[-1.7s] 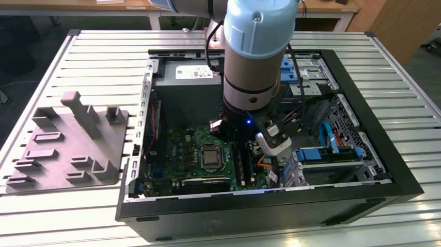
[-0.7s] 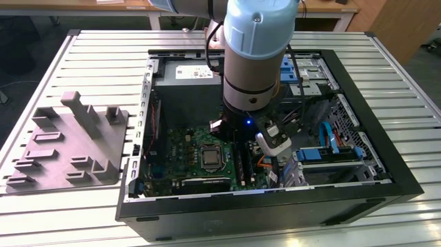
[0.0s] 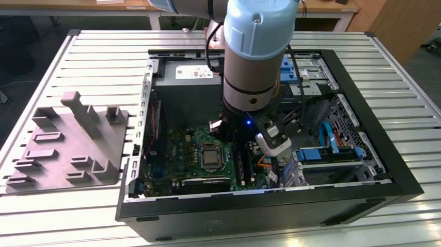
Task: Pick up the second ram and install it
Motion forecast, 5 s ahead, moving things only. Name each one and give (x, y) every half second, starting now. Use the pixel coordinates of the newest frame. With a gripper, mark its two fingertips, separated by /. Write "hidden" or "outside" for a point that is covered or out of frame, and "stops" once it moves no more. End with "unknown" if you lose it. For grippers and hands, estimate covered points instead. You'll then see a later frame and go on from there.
gripper: (241, 149)/(239, 149) (242, 149)/(238, 149) (243, 147)/(239, 147) (243, 144)/(239, 145) (243, 144)/(239, 144) (243, 144)/(239, 144) (243, 144)/(239, 144) (241, 143)/(241, 143) (241, 140)/(240, 140) (240, 137)/(240, 137) (240, 134)/(240, 134)

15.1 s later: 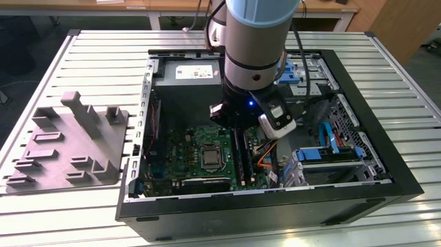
gripper: (241, 137)/(241, 137) (243, 144)/(243, 144) (244, 151)/(244, 151) (245, 157)/(245, 157) (245, 158)/(244, 158) (245, 159)/(245, 159) (244, 161)/(244, 161) (244, 163)/(244, 163) (244, 165)/(244, 165) stops

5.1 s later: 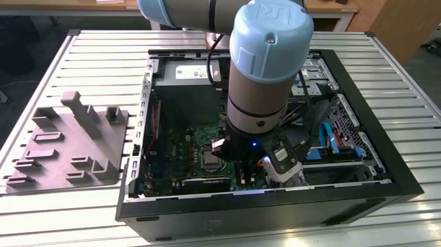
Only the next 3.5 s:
gripper: (243, 167)/(243, 167) (243, 167)/(243, 167) (243, 167)/(243, 167) (244, 164)/(244, 164) (244, 163)/(244, 163) (244, 161)/(244, 161) (243, 155)/(243, 155) (242, 151)/(242, 151)

